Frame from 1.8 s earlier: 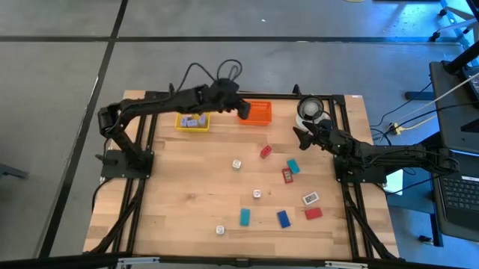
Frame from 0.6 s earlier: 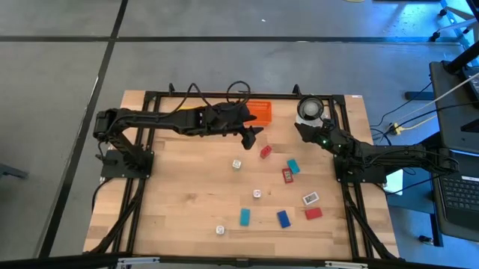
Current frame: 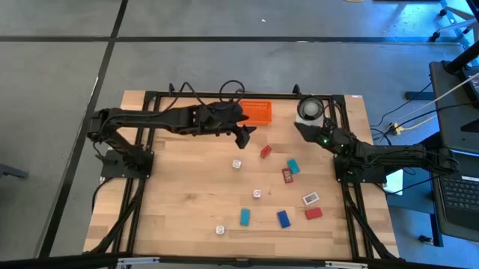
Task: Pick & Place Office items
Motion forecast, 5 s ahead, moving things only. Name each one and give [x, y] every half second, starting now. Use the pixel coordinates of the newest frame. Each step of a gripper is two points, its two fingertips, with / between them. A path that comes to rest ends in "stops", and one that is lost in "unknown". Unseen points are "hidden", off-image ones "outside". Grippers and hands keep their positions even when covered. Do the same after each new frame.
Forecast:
teal eraser: [293, 166] [293, 166] [293, 166] [293, 166] [293, 166] [293, 166] [293, 166] [286, 158] [270, 138] [253, 117] [249, 112]
robot's left gripper: [248, 118]/[256, 128] [243, 116]/[250, 125] [241, 116]/[249, 126] [232, 112]/[240, 121] [213, 106]/[221, 116] [207, 101]/[216, 111] stops
robot's right gripper: [294, 123]/[298, 123] [298, 117]/[297, 122] [296, 120]/[295, 125] [290, 136]/[299, 133] [285, 156]/[297, 152] [287, 166]/[300, 162] [289, 168]/[297, 165] [281, 161]/[288, 158] [257, 120]/[264, 115] [247, 106]/[253, 101] [248, 112]/[254, 108]

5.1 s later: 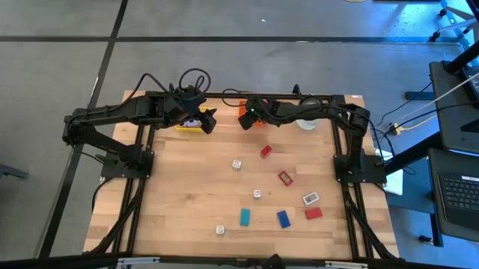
red eraser with label: [285, 178] [285, 178] [285, 178] [285, 178] [285, 178] [284, 178] [282, 179] [280, 180] [264, 148] [252, 122] hidden
robot's left gripper: [206, 100]/[216, 109] [206, 101]/[216, 110] [204, 105]/[214, 114] [201, 107]/[210, 117] [201, 107]/[210, 118] [201, 107]/[209, 118] [201, 107]/[209, 118] [200, 108]/[208, 119] [197, 106]/[205, 117] [195, 101]/[204, 112] [194, 100]/[203, 111]
robot's right gripper: [249, 112]/[254, 108] [247, 113]/[256, 108] [254, 127]/[265, 120] [274, 167]/[284, 158] [278, 174]/[289, 167] [278, 178]/[289, 171] [280, 181]/[290, 176] [279, 180]/[285, 177] [257, 149]/[264, 146] [243, 120]/[249, 115] [255, 108]/[262, 106]

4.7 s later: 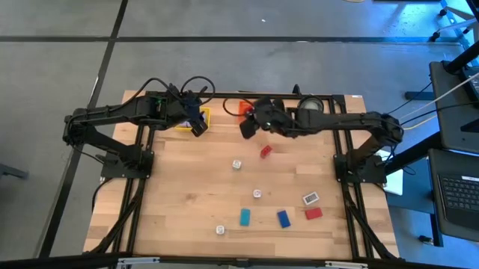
robot's left gripper: [194, 101]/[203, 112] [193, 98]/[202, 109] [193, 98]/[202, 108] [193, 98]/[202, 108] [193, 98]/[202, 109] [193, 98]/[202, 109] [193, 98]/[202, 109] [192, 97]/[202, 106] stops
robot's right gripper: [246, 114]/[252, 110] [253, 106]/[260, 104] [250, 112]/[257, 110] [247, 113]/[257, 111] [247, 122]/[257, 116] [282, 160]/[288, 150] [309, 200]/[308, 188] [312, 203]/[309, 192] [307, 205]/[303, 194] [305, 203]/[305, 196] [288, 185]/[293, 181]

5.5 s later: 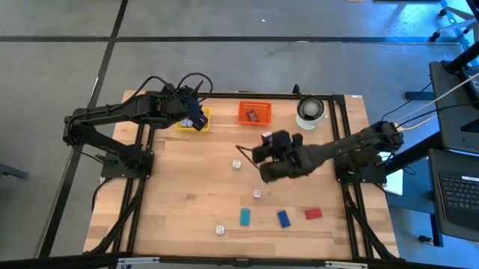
white eraser with label: [268, 138] [249, 118] [248, 102] [255, 101] [261, 109] hidden hidden [260, 116] stops
robot's left gripper: [191, 96]/[201, 105] [194, 100]/[203, 110] [193, 98]/[202, 108] [189, 92]/[200, 102] [191, 86]/[202, 94] [194, 87]/[205, 96] [194, 87]/[205, 96] [195, 91]/[206, 100] [197, 93]/[206, 103] [198, 95]/[208, 105] [196, 92]/[206, 100]
robot's right gripper: [263, 136]/[271, 133] [240, 116]/[246, 111] [245, 98]/[252, 90] [251, 101]/[257, 96] [259, 109]/[265, 105] [258, 109]/[265, 106] [255, 109]/[265, 104] [266, 157]/[273, 154] [289, 203]/[293, 192] [308, 220]/[305, 207] [309, 222]/[306, 209]

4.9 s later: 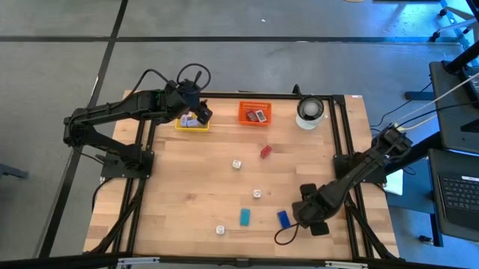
plain red eraser: hidden hidden hidden hidden hidden hidden [267, 142] [258, 132] [250, 122] [252, 114] [258, 107]
robot's left gripper: [196, 92]/[207, 100] [196, 92]/[207, 101] [197, 94]/[207, 103] [197, 94]/[207, 103] [197, 94]/[207, 103] [198, 95]/[208, 104] [200, 99]/[210, 109] [203, 105]/[212, 115] [203, 106]/[212, 116] [203, 106]/[212, 116] [198, 96]/[209, 106]
robot's right gripper: [310, 221]/[307, 208] [309, 221]/[306, 208] [310, 222]/[309, 209] [312, 220]/[309, 210] [302, 215]/[302, 207] [278, 166]/[284, 160] [257, 134]/[264, 131] [246, 118]/[250, 113] [246, 116]/[250, 111] [253, 114]/[259, 113] [255, 105]/[261, 102]

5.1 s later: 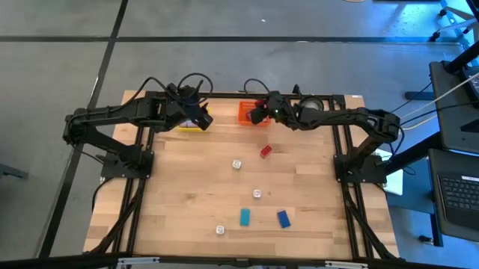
robot's left gripper: [197, 94]/[207, 103] [194, 90]/[205, 98] [194, 89]/[205, 98] [194, 89]/[205, 98] [198, 96]/[208, 105] [198, 97]/[208, 106] [198, 96]/[208, 106] [200, 98]/[210, 106] [202, 101]/[212, 110] [204, 105]/[213, 114] [205, 110]/[214, 119]
robot's right gripper: [256, 104]/[262, 101] [256, 109]/[261, 105] [255, 112]/[262, 106] [255, 113]/[265, 105] [269, 158]/[280, 153] [278, 197]/[291, 193] [279, 213]/[292, 211] [276, 217]/[289, 214] [279, 218]/[290, 215] [279, 215]/[291, 212] [282, 220]/[295, 221]

